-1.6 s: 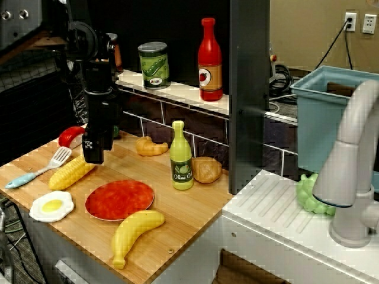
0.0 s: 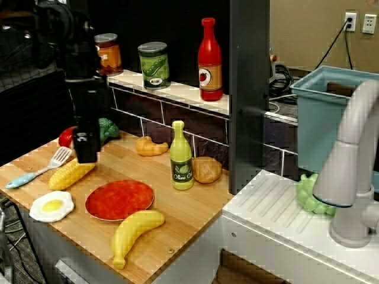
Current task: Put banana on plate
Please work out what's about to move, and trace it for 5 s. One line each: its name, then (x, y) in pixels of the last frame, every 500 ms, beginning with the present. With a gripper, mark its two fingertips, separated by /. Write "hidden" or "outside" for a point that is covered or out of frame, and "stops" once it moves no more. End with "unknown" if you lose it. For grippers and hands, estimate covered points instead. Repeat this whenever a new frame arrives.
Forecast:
yellow banana: (133, 231) (133, 231) (133, 231) (133, 231) (133, 231) (133, 231) (133, 231) (124, 222) (113, 199) (103, 165) (103, 170)
black gripper: (89, 150)/(87, 162) (70, 173)/(85, 184) (71, 188)/(89, 198) (84, 199)/(96, 214) (95, 211)/(107, 225) (99, 214)/(123, 225) (101, 231)/(127, 243) (90, 231)/(113, 241) (77, 214)/(99, 222) (67, 180)/(87, 187) (68, 184)/(88, 192)

